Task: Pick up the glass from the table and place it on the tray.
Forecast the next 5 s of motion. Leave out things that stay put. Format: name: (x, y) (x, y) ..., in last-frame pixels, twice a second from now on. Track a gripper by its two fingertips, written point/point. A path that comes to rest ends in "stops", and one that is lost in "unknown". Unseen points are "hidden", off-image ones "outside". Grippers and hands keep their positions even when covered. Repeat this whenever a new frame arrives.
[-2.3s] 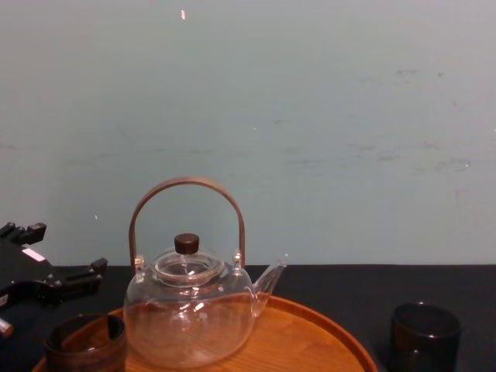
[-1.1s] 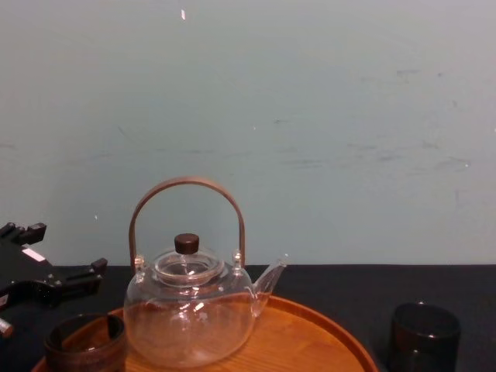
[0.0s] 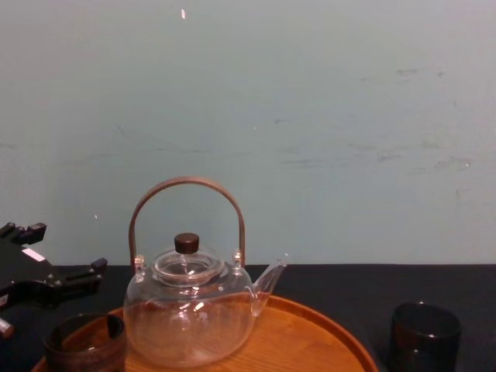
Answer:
smoky glass cup: hidden hidden hidden hidden (490, 367) (432, 340) (365, 331) (304, 341) (282, 364) (279, 370) (281, 370)
right gripper: outside outside outside outside outside (389, 349)/(419, 297) (348, 353)/(378, 298) (288, 363)/(318, 306) (266, 370)/(296, 334) (265, 370)/(293, 354) (269, 370)/(297, 370)

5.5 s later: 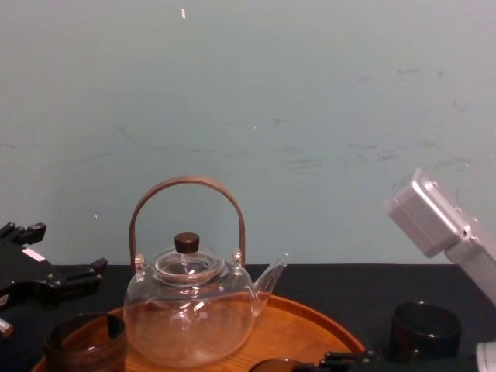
right gripper: (270, 370)/(298, 370) (269, 370)/(299, 370) (270, 370)/(301, 370) (294, 370)/(326, 365) (352, 355)/(384, 334) (423, 326)/(457, 288) (451, 323)/(479, 284) (467, 326)/(490, 290) (472, 333)/(494, 299) (456, 340)/(491, 308) (437, 340)/(478, 310)

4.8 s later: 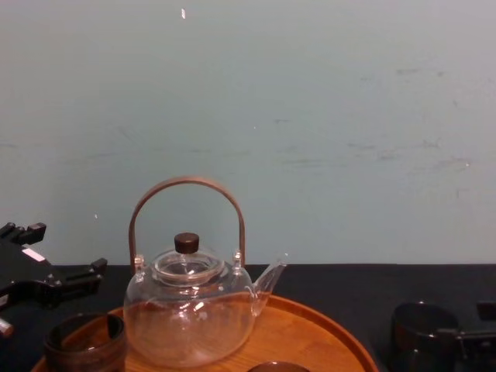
smoky glass cup: (425, 343) (425, 343) (425, 343) (425, 343) (425, 342) (425, 341) (425, 341) (420, 318) (412, 292) (368, 285) (326, 291)
right gripper: (442, 341)/(483, 311) (426, 336)/(467, 306) (412, 333)/(453, 304) (406, 335)/(446, 306) (406, 334)/(446, 306) (405, 332)/(443, 306) (405, 332)/(443, 305) (403, 308)/(441, 281) (398, 282)/(435, 254) (351, 276)/(388, 244) (308, 284)/(345, 250)

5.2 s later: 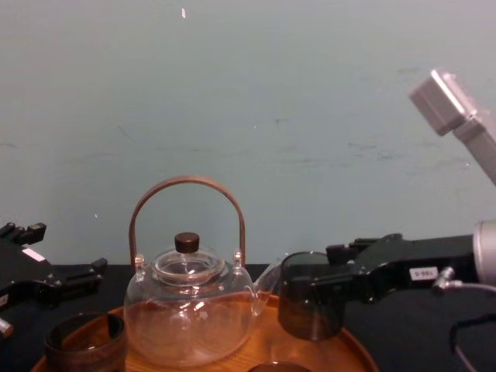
smoky glass cup: (312, 296) (309, 310) (306, 324) (303, 338) stops
right gripper: (295, 288)/(332, 255) (292, 303)/(328, 269) (290, 317)/(324, 283) (288, 332)/(321, 297) (287, 332)/(323, 295) (289, 331)/(325, 294) (306, 322)/(342, 285) (355, 292)/(395, 256) (425, 246)/(470, 217) (430, 263)/(479, 234) (436, 281)/(487, 252)

